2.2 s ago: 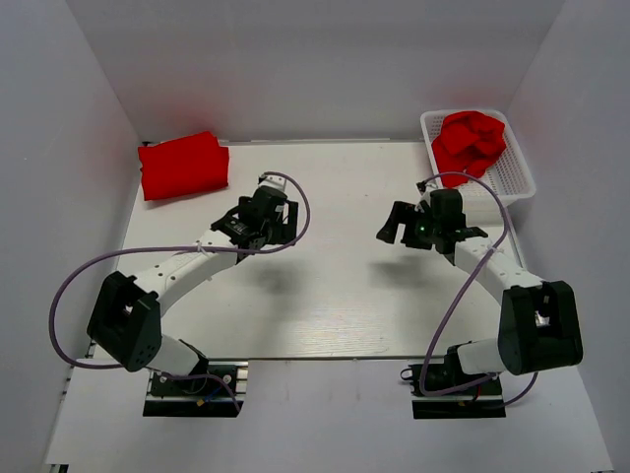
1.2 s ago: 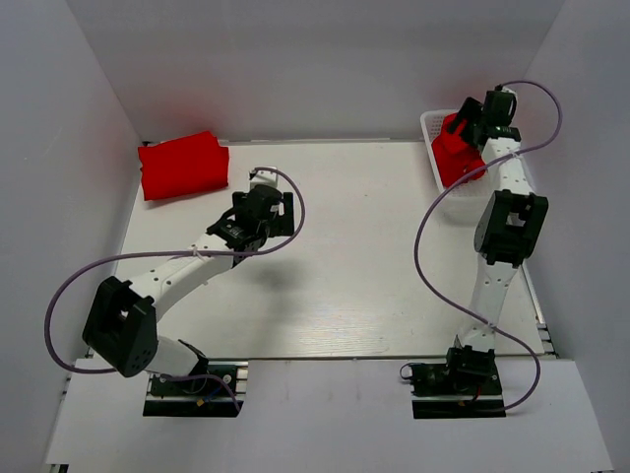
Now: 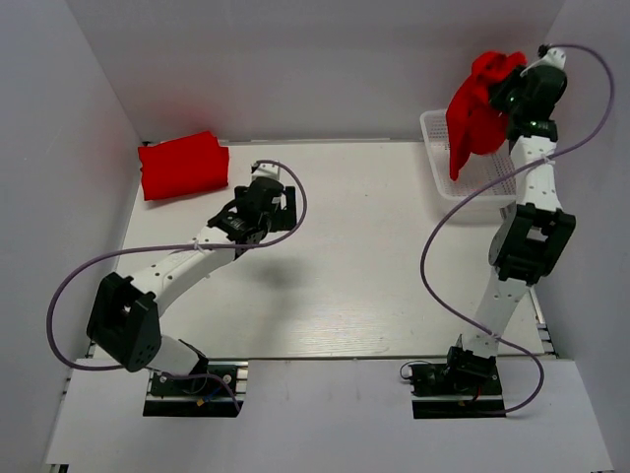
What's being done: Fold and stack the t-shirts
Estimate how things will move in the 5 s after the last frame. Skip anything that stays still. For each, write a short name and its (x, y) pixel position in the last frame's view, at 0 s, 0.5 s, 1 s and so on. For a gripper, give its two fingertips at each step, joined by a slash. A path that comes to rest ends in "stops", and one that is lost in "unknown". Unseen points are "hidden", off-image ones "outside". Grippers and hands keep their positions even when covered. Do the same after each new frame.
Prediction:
red t-shirt: (480, 108) (432, 118) (345, 220) (342, 224) (342, 224) (342, 224) (341, 223) (340, 213) (333, 191) (329, 184) (337, 168)
robot's left gripper: (256, 214)/(290, 215) (235, 233)/(270, 226) (225, 251)/(260, 243) (255, 238)/(288, 238) (301, 190)/(330, 198) (317, 193)/(331, 200) (317, 200)/(317, 200) (300, 181)/(300, 181) (233, 133)/(233, 133) (167, 116)/(167, 116) (197, 88)/(197, 88)
robot's right gripper: (492, 86)/(496, 87) (406, 76)/(410, 75) (339, 201)/(359, 193) (369, 206)/(397, 201) (380, 240)/(408, 240) (377, 242)/(404, 244) (371, 226)/(397, 226) (379, 217)/(379, 217) (450, 146)/(450, 146) (510, 121)/(510, 121) (484, 108)/(484, 108)

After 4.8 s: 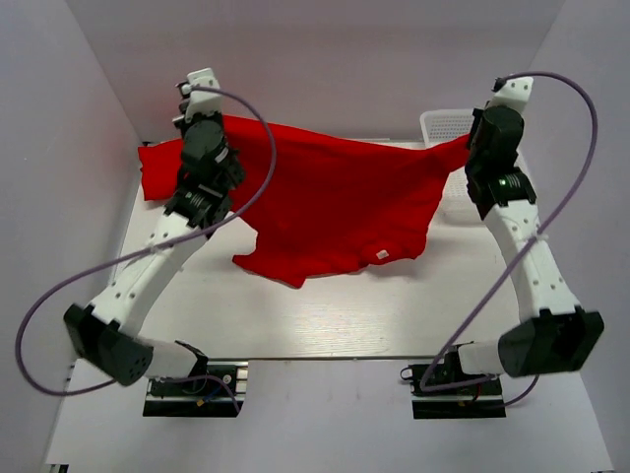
red t-shirt: (336, 197) (337, 137) (326, 159) (321, 222) (321, 222) (322, 224) (337, 254) (342, 263) (342, 263) (348, 271) (352, 275)
robot's left gripper: (185, 113)/(185, 113) (191, 35)/(191, 35) (197, 162)/(197, 162) (195, 243)/(228, 233) (225, 250)/(255, 242) (232, 253)/(262, 245) (236, 243)/(266, 236) (216, 238)/(246, 226) (204, 237)/(231, 221) (210, 235)/(236, 219) (229, 225)/(252, 215)
robot's right gripper: (492, 124)/(492, 124) (501, 35)/(501, 35) (463, 172)/(463, 172) (426, 218)/(456, 225) (378, 183)/(404, 181) (369, 204)/(393, 205) (394, 281)/(420, 292) (367, 210)/(393, 212) (350, 197)/(374, 196) (374, 242)/(401, 244) (372, 211)/(400, 213)

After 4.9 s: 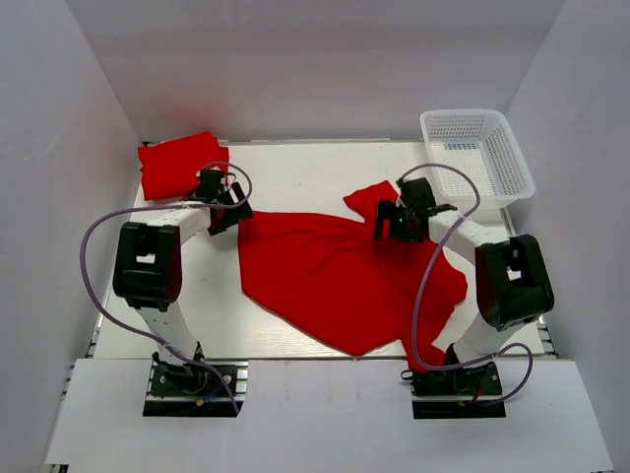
red t-shirt: (352, 275) (352, 275) (351, 275) (351, 275) (351, 275) (344, 222) (342, 167) (353, 175) (359, 224) (339, 256) (330, 253)
robot's left gripper: (225, 228)/(250, 215) (243, 215)/(253, 212) (248, 215)/(248, 215) (246, 217)/(246, 217) (243, 219)/(243, 219) (231, 167)/(231, 167) (175, 109)/(175, 109) (94, 98)/(94, 98) (154, 100)/(154, 100) (231, 176)/(231, 176) (240, 177)/(240, 177)
robot's right gripper: (375, 235)/(402, 237) (374, 179)/(402, 183) (375, 168)/(401, 170) (376, 184)/(399, 184) (392, 189)/(392, 189) (425, 111)/(425, 111) (509, 57)/(509, 57) outside outside (404, 114)/(404, 114) (386, 133)/(386, 133)

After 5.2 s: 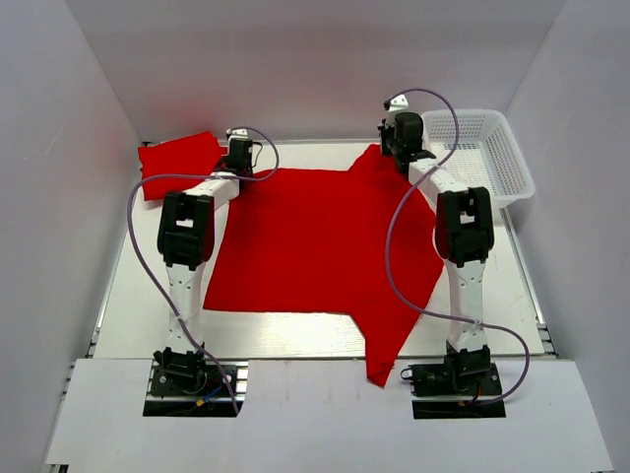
red t-shirt: (330, 248) (330, 255) (330, 263) (330, 268) stops
robot's left gripper: (240, 176)/(240, 176) (233, 183)/(233, 183) (227, 202)/(227, 202) (221, 199)/(221, 199) (205, 233)/(230, 223) (202, 220)/(231, 206) (231, 227)/(259, 219) (229, 230)/(257, 221) (229, 229)/(257, 221) (227, 230)/(256, 222) (225, 233)/(254, 225)
robot's right gripper: (386, 138)/(386, 138) (405, 159)/(405, 159) (417, 188)/(417, 188) (421, 212)/(421, 212) (411, 246)/(429, 249) (390, 243)/(418, 245) (374, 208)/(399, 209) (378, 217)/(396, 219) (384, 223)/(393, 224) (390, 224)/(391, 224) (386, 226)/(386, 226)

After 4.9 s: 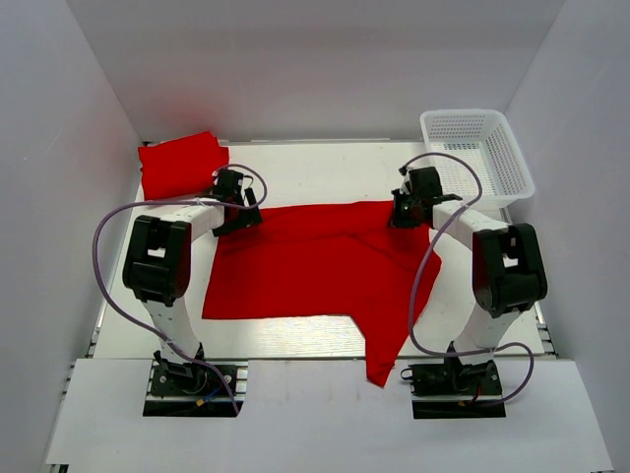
red t-shirt: (329, 270) (328, 272) (326, 273) (326, 274) (326, 257) (327, 239) (327, 239) (327, 239) (327, 239) (327, 239) (326, 234)
robot's left gripper: (226, 232)/(255, 223) (224, 235)/(253, 226) (223, 236)/(252, 226) (221, 241)/(249, 230) (225, 222)/(252, 210) (229, 201)/(256, 192) (202, 234)/(231, 218) (191, 306)/(218, 286) (202, 286)/(216, 275) (213, 278)/(213, 278) (214, 266)/(214, 266)
robot's right gripper: (389, 224)/(389, 224) (373, 248)/(373, 248) (347, 274)/(367, 275) (358, 225)/(384, 229) (375, 199)/(400, 206) (376, 187)/(401, 190) (365, 240)/(393, 237) (374, 320)/(403, 313) (371, 324)/(392, 318) (374, 309)/(374, 309) (385, 267)/(385, 267)

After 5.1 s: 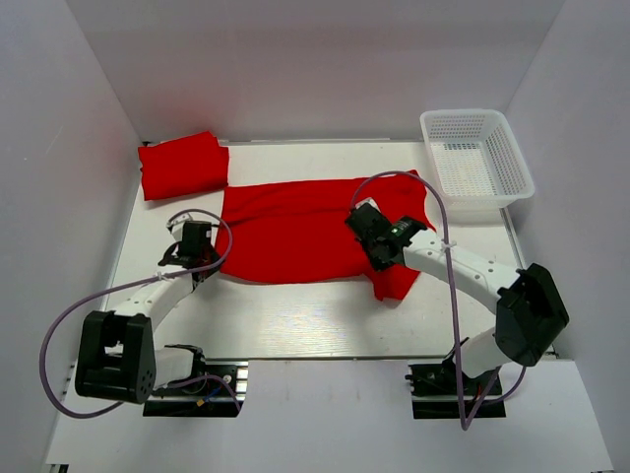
red t-shirt: (326, 233) (321, 224) (320, 217) (320, 213) stops
robot's left gripper: (214, 263)/(214, 263) (217, 242)/(217, 242) (211, 227)/(211, 227) (212, 213)/(214, 212) (191, 216)/(216, 198) (212, 211)/(238, 197) (220, 224)/(246, 211) (218, 225)/(244, 212) (215, 229)/(242, 216) stops
robot's right gripper: (386, 260)/(386, 260) (381, 225)/(381, 225) (377, 193)/(377, 193) (372, 174)/(373, 172) (360, 180)/(383, 162) (367, 212)/(392, 197) (382, 203)/(393, 199) (393, 177)/(395, 177) (374, 177)/(400, 173) (346, 185)/(368, 182) (348, 186)/(356, 186)

